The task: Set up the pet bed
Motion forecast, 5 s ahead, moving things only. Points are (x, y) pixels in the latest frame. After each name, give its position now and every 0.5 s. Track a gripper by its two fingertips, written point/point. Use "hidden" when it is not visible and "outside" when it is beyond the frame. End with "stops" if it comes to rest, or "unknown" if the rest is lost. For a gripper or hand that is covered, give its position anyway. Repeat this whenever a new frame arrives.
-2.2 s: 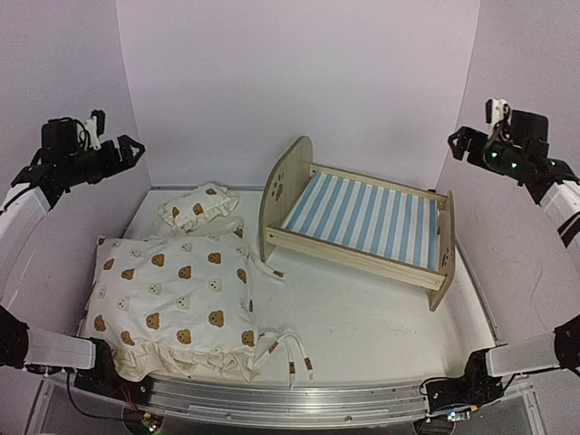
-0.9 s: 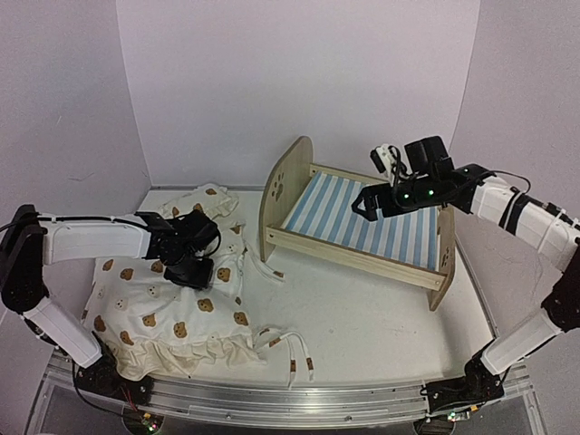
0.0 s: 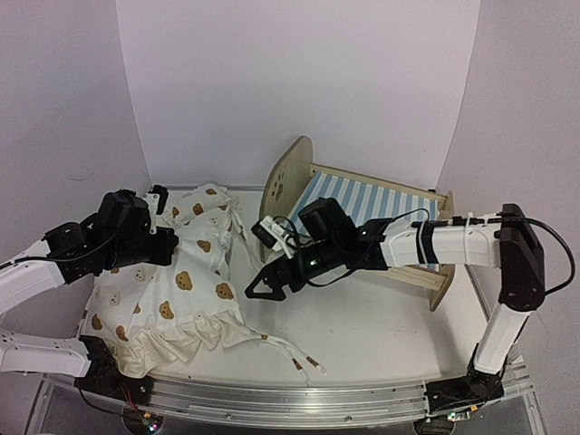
bear-print ruffled cushion: (164, 285) (164, 282) (168, 275) (185, 259) (237, 261) (299, 298) (295, 300) (300, 303) (300, 298) (298, 276) (298, 243)
robot's left gripper: (175, 241)/(176, 241) (174, 232)/(174, 232) (192, 230)/(197, 231) (173, 179)/(208, 180) (151, 210)/(187, 201) (173, 267)/(208, 260) (173, 270)/(206, 261) (178, 269)/(210, 260) (173, 261)/(204, 251) (163, 211)/(194, 205) (169, 198)/(195, 199)
robot's right gripper: (248, 292)/(265, 280) (222, 293)/(227, 288) (207, 261)/(207, 261) (232, 183)/(234, 184) (284, 171)/(285, 170) (373, 266)/(390, 257) (334, 253)/(359, 214) (290, 317)/(289, 274) (279, 316)/(279, 310) (278, 224)/(279, 224) (293, 193)/(293, 193)

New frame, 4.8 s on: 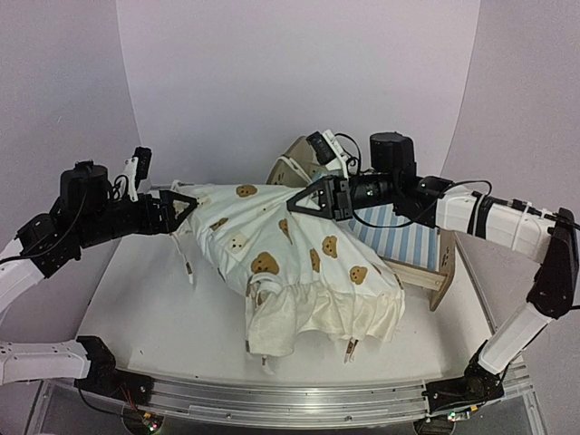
bear-print ruffled cushion: (296, 257) (301, 212) (312, 172) (321, 174) (310, 195) (304, 199) (304, 198) (312, 188) (316, 131) (372, 179) (383, 213)
robot's left gripper: (166, 204)/(195, 203) (163, 175)/(188, 175) (202, 159)/(221, 152) (238, 162)/(257, 153) (256, 168)/(276, 158) (265, 166)/(283, 155) (268, 168)/(286, 157) (235, 184)/(256, 176) (212, 172)/(236, 163) (216, 179)/(240, 170) (223, 187)/(247, 180)
robot's right gripper: (287, 205)/(287, 204) (318, 155)/(317, 155) (342, 72)/(341, 73) (340, 149)/(339, 154) (363, 147)/(389, 156) (304, 123)/(339, 122) (273, 139)/(308, 129) (322, 142)/(324, 141) (318, 46)/(319, 47) (436, 185)/(447, 193) (445, 164)/(479, 165)

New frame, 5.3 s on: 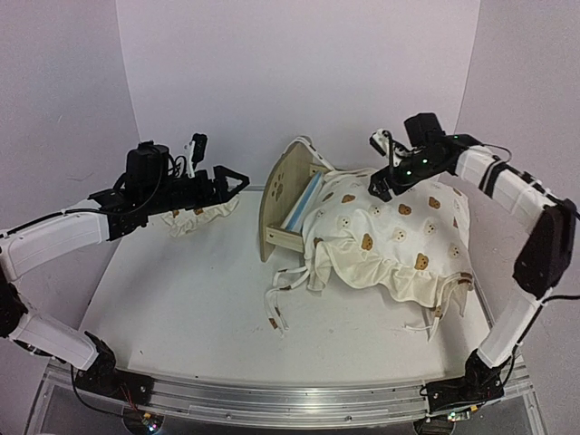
bear-print ruffled cushion: (390, 232) (389, 229) (353, 200) (355, 203) (360, 199) (370, 219) (374, 227) (374, 227) (374, 227) (366, 224) (364, 225)
robot's left gripper: (224, 188)/(248, 181) (217, 185)/(240, 177) (215, 186)/(239, 178) (208, 187)/(232, 179) (215, 200)/(241, 192) (219, 200)/(243, 193) (249, 221)/(276, 221) (262, 259)/(289, 263) (273, 267)/(282, 270) (253, 235)/(254, 235) (252, 237)/(252, 237)
robot's right gripper: (372, 191)/(397, 175) (368, 208)/(370, 207) (363, 151)/(364, 151) (359, 162)/(359, 162) (376, 156)/(377, 155) (363, 165)/(368, 159) (387, 173)/(420, 165) (393, 204)/(424, 199) (369, 193)/(390, 180) (353, 189)/(353, 188) (352, 186)/(364, 175)

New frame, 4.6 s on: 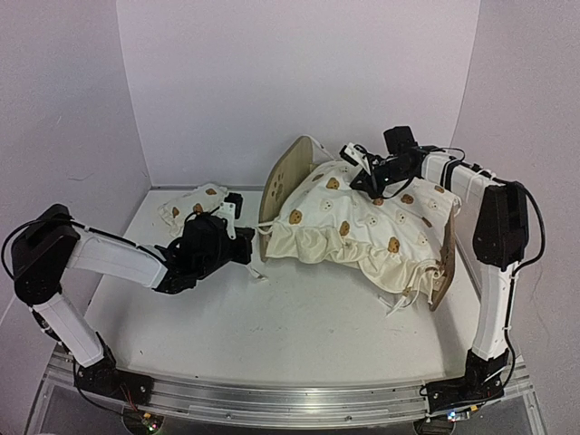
robot's left gripper: (251, 231)/(252, 232) (252, 244)/(252, 244) (253, 250)/(254, 250) (261, 251)/(262, 251) (261, 258)/(262, 258) (265, 250)/(266, 250) (257, 238)/(258, 238) (259, 232)/(260, 232) stops
robot's right gripper: (351, 186)/(351, 186) (355, 183)/(373, 172) (424, 191)/(454, 199) (425, 187)/(445, 203) (414, 166)/(425, 174) (393, 153)/(421, 159) (338, 237)/(357, 233) (327, 262)/(348, 259) (333, 261)/(333, 261) (322, 256)/(326, 257) (356, 259)/(390, 251)

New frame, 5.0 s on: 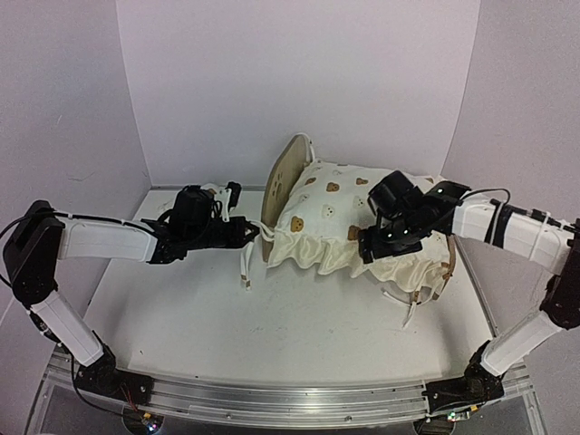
robot's left gripper: (257, 231)/(257, 231) (262, 240)/(262, 240) (262, 259)/(265, 258) (257, 257)/(259, 257) (254, 255)/(255, 255) (267, 219)/(268, 219) (268, 217)/(268, 217) (251, 211)/(263, 210) (234, 226)/(249, 225) stops
robot's right gripper: (361, 253)/(395, 246) (373, 222)/(404, 215) (334, 213)/(365, 199) (272, 234)/(283, 220) (266, 238)/(276, 225) (262, 262)/(271, 256) (251, 251)/(255, 249) (276, 212)/(276, 212) (287, 167)/(288, 167) (277, 197)/(277, 197) (271, 218)/(283, 214)

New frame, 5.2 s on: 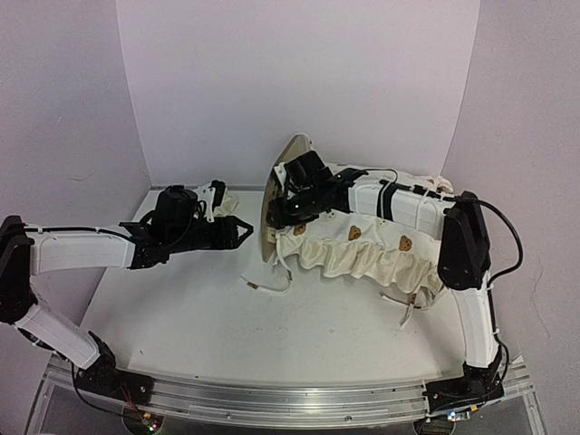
robot's left gripper: (235, 231)/(251, 230) (245, 240)/(259, 239) (244, 237)/(256, 235) (243, 237)/(254, 236) (249, 243)/(261, 241) (260, 240)/(269, 239) (255, 244)/(265, 242) (250, 242)/(262, 240) (255, 243)/(268, 242) (260, 240)/(268, 241) (261, 238)/(266, 239)
robot's right gripper: (269, 220)/(287, 216) (285, 227)/(306, 220) (276, 219)/(286, 218) (282, 214)/(283, 214) (286, 203)/(309, 197) (299, 250)/(312, 224) (311, 214)/(315, 208) (310, 198)/(311, 198) (305, 222)/(314, 210) (307, 222)/(329, 201) (293, 267)/(304, 252)

